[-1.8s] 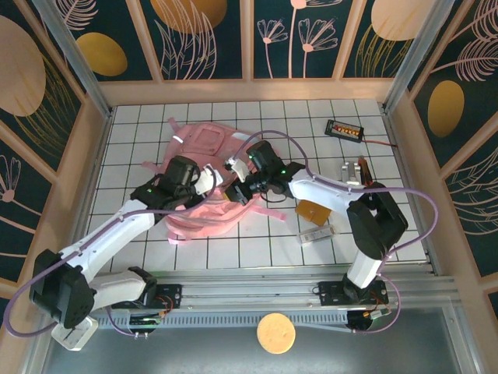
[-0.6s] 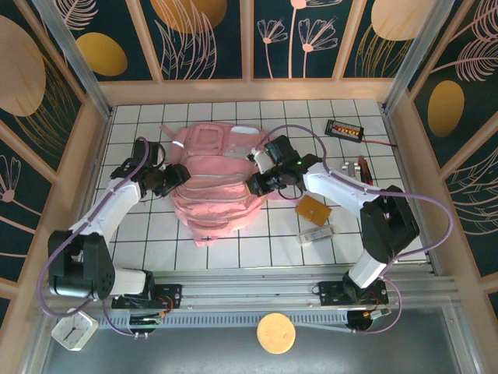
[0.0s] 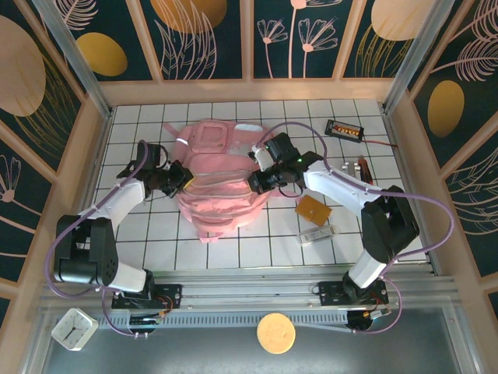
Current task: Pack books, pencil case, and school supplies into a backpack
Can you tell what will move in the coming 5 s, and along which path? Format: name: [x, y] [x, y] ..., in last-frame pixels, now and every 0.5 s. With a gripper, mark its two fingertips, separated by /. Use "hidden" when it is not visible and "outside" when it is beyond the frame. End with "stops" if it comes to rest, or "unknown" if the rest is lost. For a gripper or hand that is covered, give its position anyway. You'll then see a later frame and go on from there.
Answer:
pink backpack: [221, 176] [222, 176] [221, 177] [224, 177] [228, 177] [231, 177] [234, 178] [237, 178] [244, 181] [246, 182] [248, 182]
robot's left gripper: [192, 178]/[193, 177] [193, 173]/[194, 173] [191, 173]/[191, 173] [192, 173]/[192, 173] [200, 172]/[200, 172] [182, 171]/[191, 157] [200, 170]/[205, 163] [210, 172]/[210, 172] [215, 171]/[215, 170] [215, 168]/[216, 168] [222, 171]/[222, 170]
robot's right gripper: [248, 185]/[249, 185] [244, 187]/[244, 186] [239, 194]/[239, 194] [234, 187]/[234, 187] [214, 192]/[215, 192] [229, 198]/[230, 198] [235, 200]/[235, 200] [235, 200]/[236, 200] [225, 207]/[225, 207] [207, 203]/[216, 204] [249, 198]/[263, 205]

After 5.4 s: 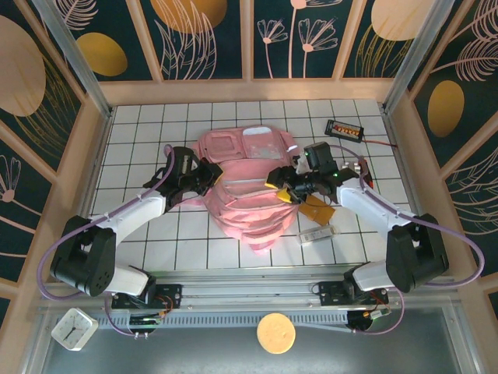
pink backpack: [248, 182] [248, 182] [248, 182] [248, 182] [247, 179] [244, 175] stops
robot's left gripper: [222, 171]/[223, 171] [222, 171]/[223, 171] [223, 172]/[223, 172] [223, 173]/[223, 172] [218, 174]/[228, 166] [212, 182]/[222, 182] [226, 190]/[237, 191] [232, 190]/[236, 190] [231, 191]/[232, 191] [209, 184]/[209, 184] [202, 175]/[207, 175]
robot's right gripper: [265, 184]/[275, 193] [266, 170]/[274, 180] [267, 168]/[271, 173] [260, 171]/[268, 182] [260, 172]/[261, 173] [252, 154]/[253, 156] [251, 154]/[252, 155] [252, 153]/[253, 154] [253, 152]/[254, 153] [254, 156]/[255, 157] [254, 157]/[255, 158]

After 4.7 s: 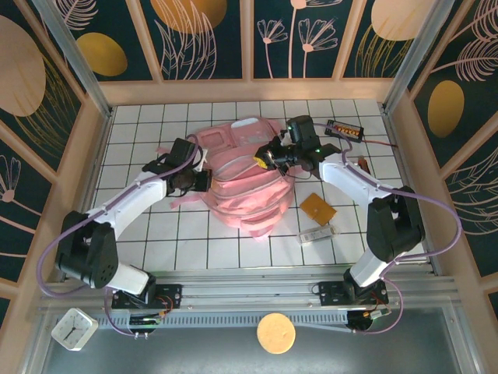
pink backpack: [242, 174] [242, 172] [237, 171] [225, 172] stops
orange wallet-like notebook: [318, 209] [318, 209] [318, 209] [318, 209] [318, 209] [318, 209] [318, 209] [320, 209] [320, 209] [318, 209] [316, 180]
robot's left gripper: [207, 180]/[207, 180] [175, 172]/[196, 172] [203, 156]/[229, 168] [209, 153]/[228, 164] [220, 155]/[221, 155] [222, 158]/[223, 158] [222, 160]/[223, 160] stops
robot's right gripper: [254, 157]/[255, 158] [257, 155]/[258, 156] [240, 145]/[241, 146] [226, 148]/[227, 149] [228, 142]/[241, 154] [289, 169]/[313, 172] [293, 201]/[314, 187] [303, 212]/[322, 196] [305, 212]/[323, 198] [304, 209]/[319, 198] [305, 173]/[320, 172]

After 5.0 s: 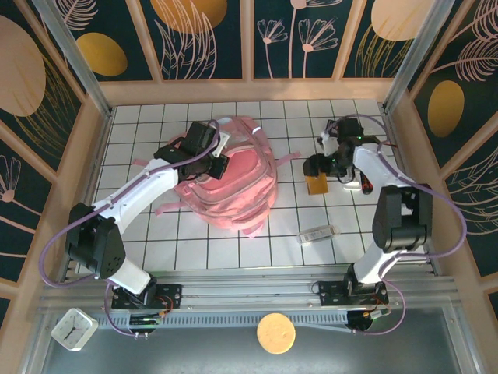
pink backpack: [225, 173] [226, 175] [230, 177] [230, 177] [230, 177] [230, 177] [230, 177] [230, 177] [231, 177] [251, 178] [253, 182]
orange wallet-like notebook: [316, 180] [284, 157] [245, 163] [249, 177] [251, 183] [248, 182] [244, 178] [240, 174] [238, 166] [257, 169] [255, 170]
robot's left gripper: [224, 162]/[224, 162] [227, 161]/[228, 161] [229, 158]/[230, 158] [229, 158]/[230, 158] [229, 158]/[230, 158] [230, 158]/[231, 158] [230, 157]/[231, 157] [231, 156]/[231, 157] [233, 156]/[233, 156] [240, 154]/[241, 154] [238, 155]/[239, 155]
robot's right gripper: [304, 172]/[320, 171] [275, 144]/[285, 150] [240, 148]/[250, 159] [239, 151]/[253, 162] [248, 159]/[262, 165] [259, 169]/[271, 174] [249, 182]/[256, 184] [246, 174]/[248, 175] [234, 158]/[242, 163] [246, 156]/[268, 162] [275, 128]/[294, 137]

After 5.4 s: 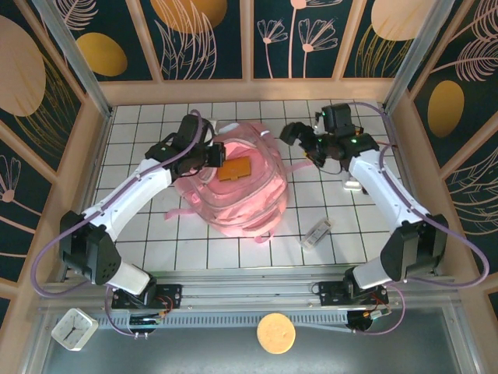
pink backpack: [233, 179] [224, 176] stops
orange wallet-like notebook: [233, 168] [225, 165] stops
clear plastic case with label: [317, 234] [317, 234] [317, 234] [315, 229] [312, 222] [303, 196] [267, 168] [241, 160] [232, 168] [229, 169] [226, 170]
robot's right gripper: [281, 138]/[302, 151] [308, 222]/[331, 239] [308, 230]/[330, 243] [308, 229]/[323, 238] [308, 228]/[320, 234] [298, 190]/[309, 197] [262, 159]/[272, 166] [234, 152]/[245, 159] [230, 152]/[245, 164] [241, 161]/[247, 166] [227, 159]/[232, 163]

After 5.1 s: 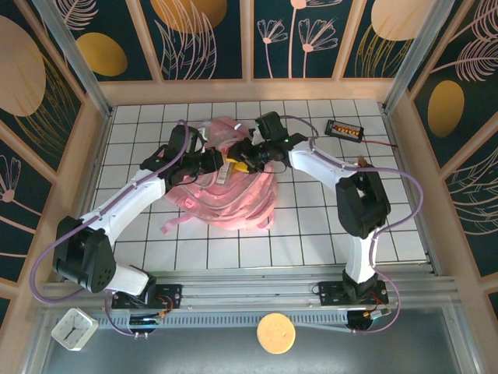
robot's left gripper: [220, 158]/[222, 157] [208, 157]/[223, 153] [204, 176]/[218, 170] [221, 169]/[231, 166] [226, 173]/[232, 172] [195, 187]/[204, 185] [187, 193]/[199, 192] [178, 183]/[198, 184] [193, 165]/[209, 165] [203, 168]/[206, 169] [211, 174]/[212, 173]
robot's right gripper: [226, 159]/[234, 165] [240, 161]/[257, 170] [239, 170]/[259, 180] [242, 175]/[262, 186] [240, 169]/[259, 182] [245, 176]/[254, 182] [244, 173]/[252, 178] [243, 171]/[263, 184] [244, 188]/[264, 201] [243, 175]/[261, 188] [261, 152]/[283, 162]

